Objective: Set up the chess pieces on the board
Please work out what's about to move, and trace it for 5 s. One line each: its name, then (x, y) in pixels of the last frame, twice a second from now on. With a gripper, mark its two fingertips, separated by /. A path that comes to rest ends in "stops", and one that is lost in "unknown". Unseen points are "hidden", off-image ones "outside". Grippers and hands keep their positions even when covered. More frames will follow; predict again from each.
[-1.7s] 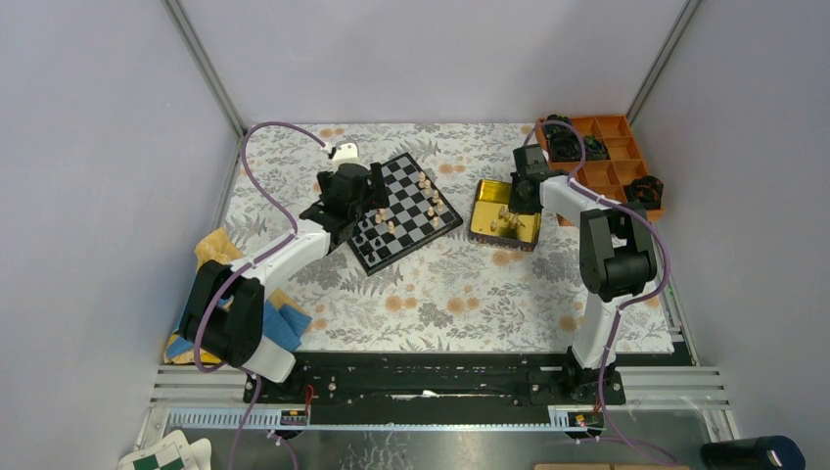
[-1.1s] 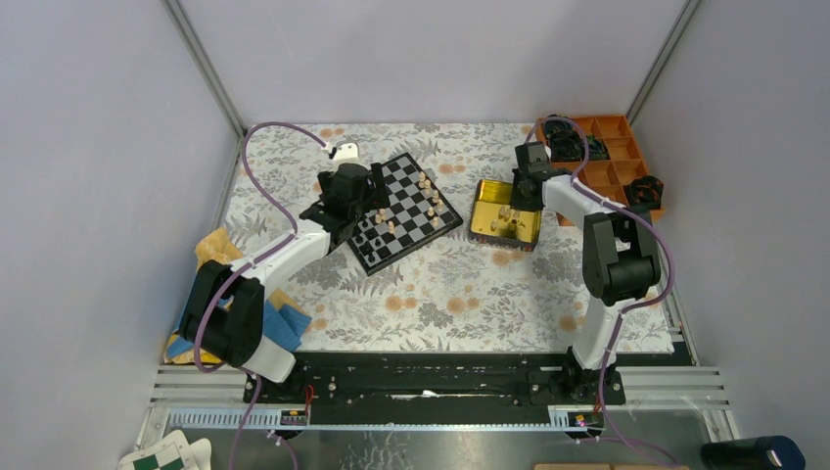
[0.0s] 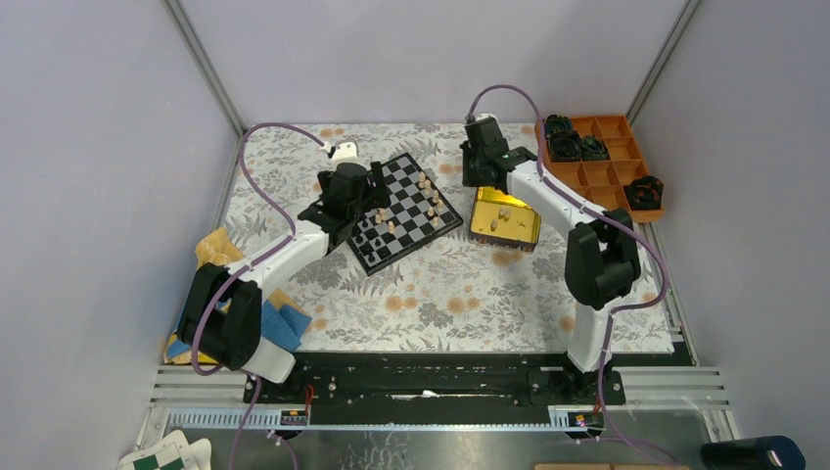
right gripper: (469, 186)/(476, 186) (451, 202)/(457, 200) (446, 207)/(452, 206) (445, 211)/(451, 209) (445, 212)/(452, 210) (443, 212)/(454, 210) (444, 209)/(457, 207) (459, 199)/(473, 199) (487, 200)/(502, 201) (497, 210)/(511, 211) (499, 215)/(512, 216)

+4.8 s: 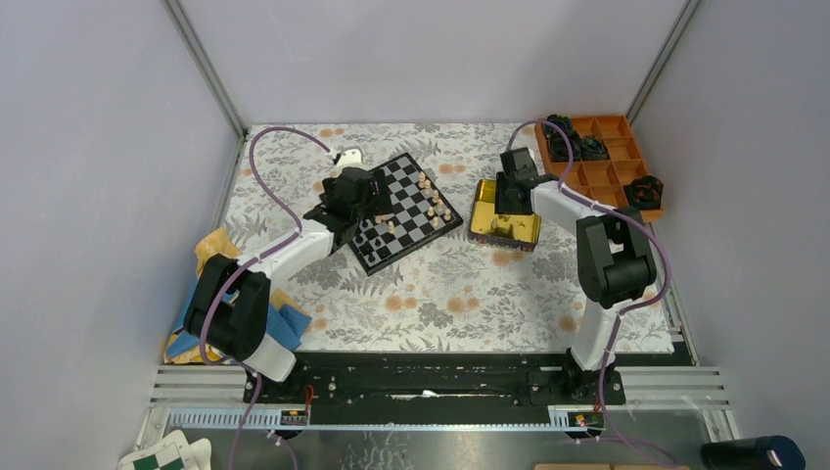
right gripper: (498, 214)/(512, 216) (500, 216)/(512, 216) (502, 216)/(509, 216) (501, 214)/(507, 214) (496, 206)/(503, 206) (473, 194)/(480, 194) (443, 191)/(449, 189) (422, 197)/(429, 196) (421, 203)/(428, 201) stops

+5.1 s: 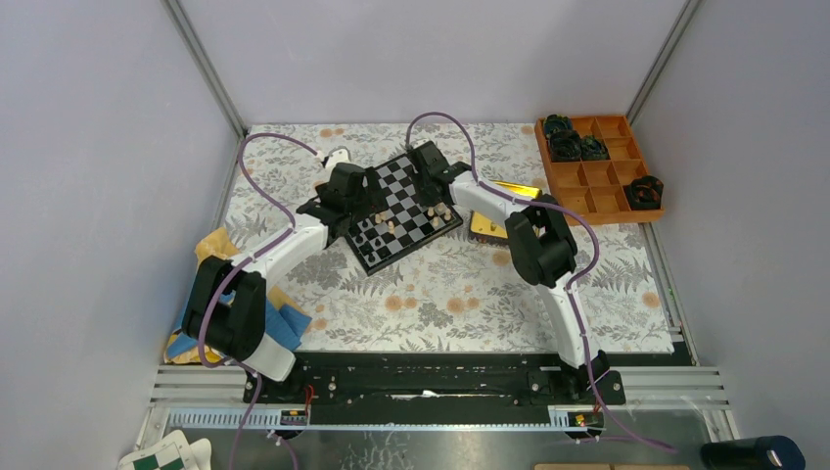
right gripper: (424, 204)/(431, 203) (424, 204)/(431, 203) (424, 204)/(431, 203) (424, 204)/(431, 203) (423, 206)/(433, 204) (422, 206)/(434, 203) (421, 205)/(434, 203) (425, 197)/(438, 195) (460, 200)/(473, 200) (484, 210)/(497, 210) (490, 213)/(503, 215)

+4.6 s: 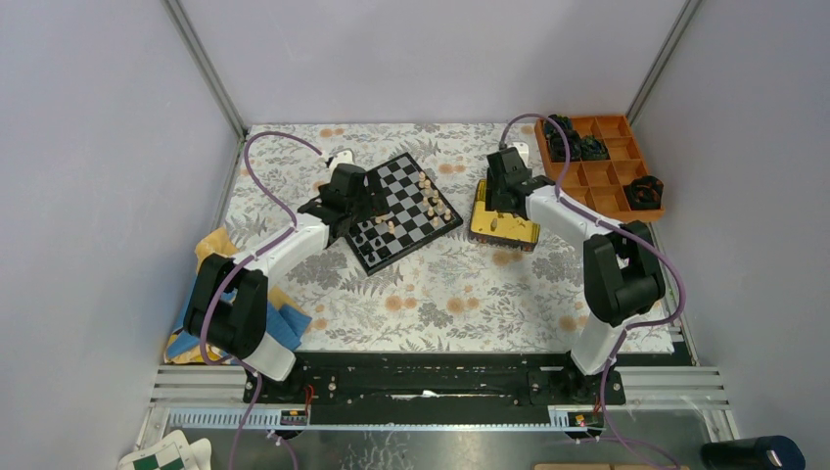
right gripper: (489, 210)/(502, 212) (490, 214)/(503, 216) (492, 210)/(504, 212) (494, 211)/(504, 212) (496, 211)/(503, 213) (497, 210)/(503, 211) (497, 207)/(503, 208) (479, 187)/(486, 188) (440, 178)/(446, 177) (419, 193)/(425, 192) (416, 196)/(422, 195)

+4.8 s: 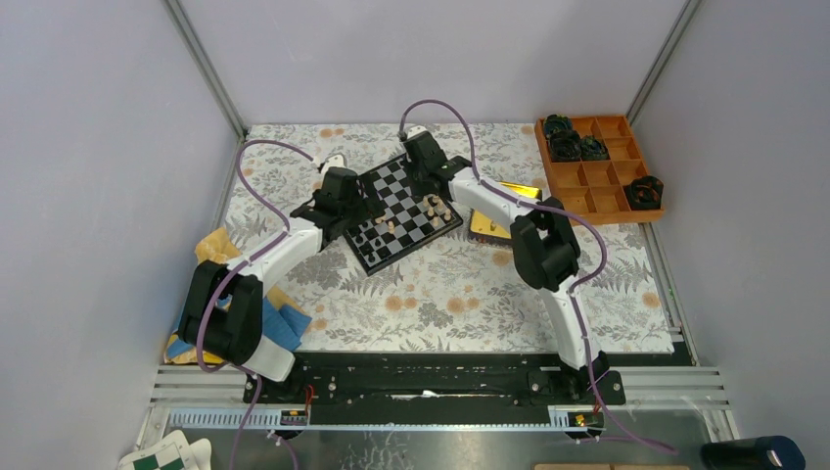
left gripper: (358, 219)/(381, 214) (358, 220)/(381, 215) (358, 221)/(381, 216) (358, 221)/(381, 216) (358, 221)/(381, 216) (358, 222)/(381, 217) (358, 222)/(381, 217) (358, 222)/(381, 217) (368, 221)/(391, 217) (396, 216)/(419, 217) (425, 212)/(446, 217)
right gripper: (416, 195)/(423, 193) (415, 198)/(422, 197) (415, 199)/(421, 198) (415, 200)/(421, 199) (415, 200)/(421, 199) (415, 200)/(422, 199) (413, 200)/(423, 198) (416, 198)/(427, 195) (434, 193)/(446, 191) (470, 192)/(482, 193) (506, 191)/(518, 194)

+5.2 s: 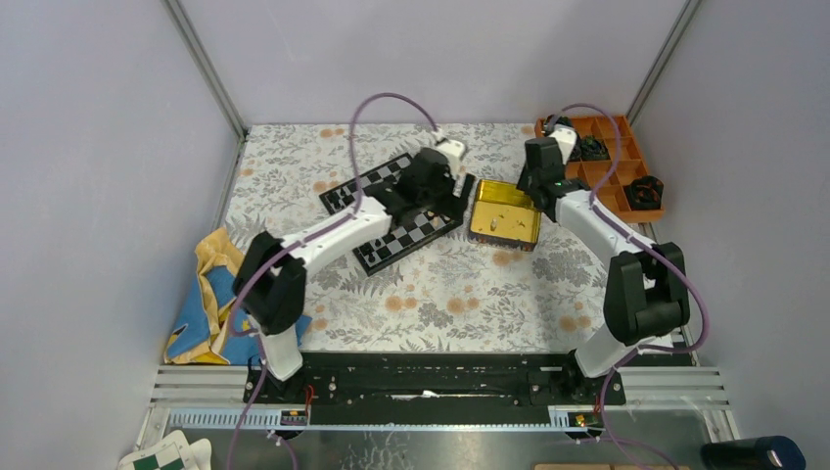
left gripper: (438, 210)/(459, 217) (471, 236)/(490, 247) (477, 235)/(495, 243) (476, 224)/(493, 232) (477, 223)/(494, 230) (478, 226)/(491, 231) (480, 227)/(487, 230) (481, 221)/(486, 224) (476, 205)/(481, 208) (431, 184)/(436, 185) (410, 176)/(415, 177)
right gripper: (523, 191)/(534, 195) (550, 175)/(561, 179) (550, 175)/(562, 179) (548, 174)/(559, 178) (546, 171)/(558, 175) stops

